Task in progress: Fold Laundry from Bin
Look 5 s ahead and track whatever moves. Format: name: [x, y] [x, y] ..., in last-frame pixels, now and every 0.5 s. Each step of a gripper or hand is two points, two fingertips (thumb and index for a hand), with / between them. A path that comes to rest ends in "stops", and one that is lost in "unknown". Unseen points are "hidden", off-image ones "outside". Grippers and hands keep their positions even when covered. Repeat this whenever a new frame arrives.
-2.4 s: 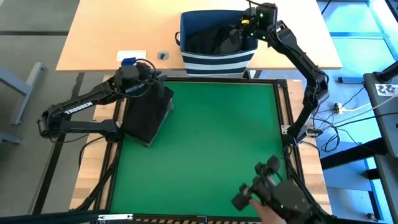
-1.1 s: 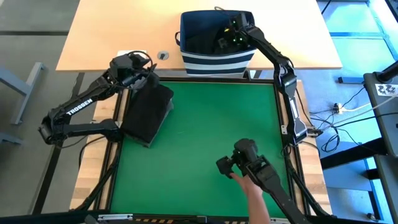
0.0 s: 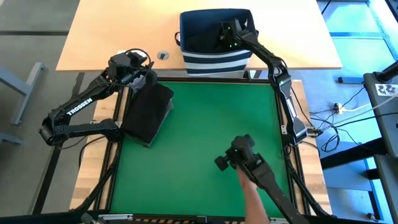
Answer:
dark blue jeans: [215, 42] [216, 34] [220, 30] [226, 30] [266, 42] [322, 86] [276, 78] [234, 82] [210, 125] stops
human hand: [236, 166]/[245, 161] [241, 166]/[251, 161] [253, 177]/[266, 171] [277, 203]/[294, 195] outside outside outside outside outside outside outside
robot's left gripper: [148, 58]/[154, 62] [148, 57]/[154, 62] [148, 57]/[154, 62] [148, 57]/[154, 62] [148, 58]/[154, 62] [152, 57]/[158, 61] [168, 74]/[172, 79] [169, 90]/[172, 96] [168, 101]/[170, 108] [175, 102]/[177, 109] [184, 107]/[186, 114]
robot's right gripper: [225, 47]/[226, 46] [220, 14]/[221, 14] outside outside outside [376, 6]/[375, 3] [298, 14]/[297, 13] [232, 58]/[233, 57] [193, 123]/[194, 118] [232, 117]/[237, 109] [251, 123]/[257, 116]

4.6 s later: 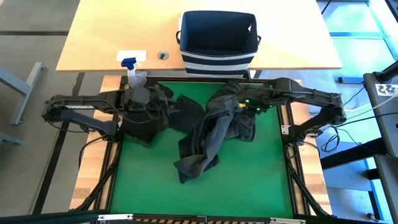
dark blue jeans: [210, 128] [210, 128] [209, 128] [206, 135] [206, 148] [206, 153] [206, 153] [202, 154] [196, 156] stops
robot's left gripper: [178, 104]/[180, 111] [185, 108]/[187, 115] [184, 105]/[187, 111] [186, 103]/[189, 110] [207, 117]/[209, 124] [213, 135]/[213, 141] [208, 132]/[208, 134] [168, 119]/[168, 119] [160, 152]/[161, 153] [191, 114]/[194, 119] [205, 94]/[208, 100]
robot's right gripper: [241, 116]/[246, 108] [251, 127]/[257, 122] [245, 135]/[251, 131] [235, 136]/[235, 136] [234, 144]/[234, 144] [237, 144]/[237, 144] [237, 145]/[237, 145] [245, 134]/[245, 134] [257, 149]/[257, 149] [253, 151]/[256, 147] [251, 152]/[257, 149]

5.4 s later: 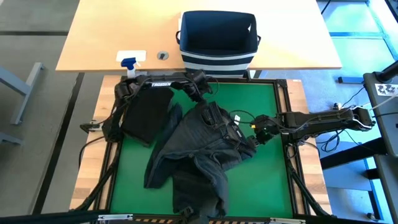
dark blue jeans: [197, 156] [197, 156] [197, 154] [197, 151] [197, 146] [202, 132] [209, 124] [205, 130] stops
robot's left gripper: [204, 102]/[206, 107] [207, 107]/[208, 110] [205, 106]/[205, 107] [205, 96]/[205, 97] [205, 93]/[205, 94] [206, 76]/[206, 77] [205, 58]/[205, 59] [213, 80]/[213, 81] [213, 88]/[214, 89] [214, 87]/[214, 93] [214, 87]/[215, 94]
robot's right gripper: [245, 148]/[251, 145] [244, 147]/[250, 144] [252, 160]/[257, 157] [248, 156]/[254, 152] [247, 150]/[250, 148] [246, 141]/[246, 141] [255, 106]/[255, 105] [228, 97]/[229, 97] [215, 89]/[216, 88] stops

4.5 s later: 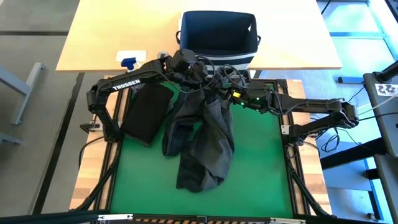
dark blue jeans: [203, 131] [203, 131] [203, 130] [202, 129] [202, 129] [204, 125] [207, 121] [210, 113] [211, 109] [213, 108] [218, 96]
robot's left gripper: [214, 87]/[214, 93] [214, 87]/[215, 94] [214, 86]/[214, 87] [208, 80]/[208, 81] [210, 92]/[210, 93] [213, 99]/[213, 99] [215, 95]/[215, 96] [212, 71]/[212, 73] [195, 76]/[194, 78] [194, 85]/[193, 87] [196, 55]/[196, 56]
robot's right gripper: [214, 89]/[215, 88] [215, 87]/[215, 86] [213, 86]/[214, 85] [232, 89]/[237, 82] [238, 84]/[241, 76] [237, 95]/[237, 89] [254, 83]/[254, 82] [260, 83]/[262, 73] [266, 72]/[273, 57] [246, 70]/[251, 53] [270, 54]/[271, 52]

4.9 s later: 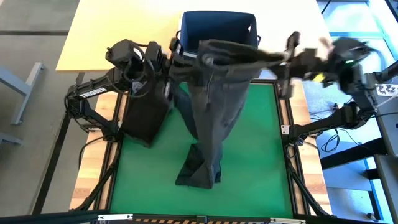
dark blue jeans: [216, 101] [224, 76] [211, 75] [212, 82] [213, 88] [214, 95] [209, 119] [203, 143] [207, 137] [212, 122] [216, 109]
robot's left gripper: [198, 67]/[197, 69] [177, 16]/[177, 17] [178, 12]/[178, 13] outside [160, 2]/[160, 4] [202, 63]/[202, 65] [203, 86]/[203, 87] [186, 144]/[185, 145] [155, 136]/[153, 138] [208, 81]/[208, 82] [208, 27]/[209, 28]
robot's right gripper: [257, 63]/[257, 62] [295, 20]/[295, 19] [273, 33]/[273, 32] [291, 8]/[291, 8] [294, 4]/[295, 2] [246, 60]/[246, 59] [253, 72]/[253, 71] [251, 123]/[250, 122] [270, 160]/[269, 159] [253, 92]/[253, 91] [275, 32]/[275, 32]

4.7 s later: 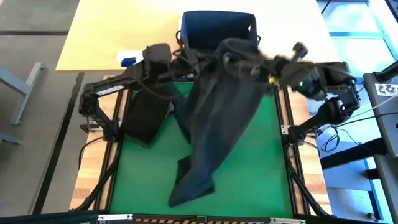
dark blue jeans: [215, 116] [217, 105] [220, 93] [213, 113] [206, 132] [198, 147] [202, 144] [206, 141] [209, 138] [211, 137] [212, 136]
robot's left gripper: [214, 57]/[214, 58] [197, 25]/[197, 27] [196, 63]/[196, 65] [201, 99]/[201, 100] [130, 193]/[129, 195] [203, 98]/[203, 100] [220, 92]/[221, 93] [217, 90]/[217, 91] [217, 90]/[218, 91] [206, 90]/[208, 96] [182, 119]/[185, 125]
robot's right gripper: [264, 63]/[265, 62] [281, 16]/[282, 15] [279, 41]/[279, 40] [254, 95]/[254, 95] [293, 193]/[292, 193] [256, 137]/[256, 137] [248, 103]/[248, 103] [248, 96]/[248, 96] [253, 95]/[254, 95] [248, 94]/[255, 92] [233, 109]/[237, 103]

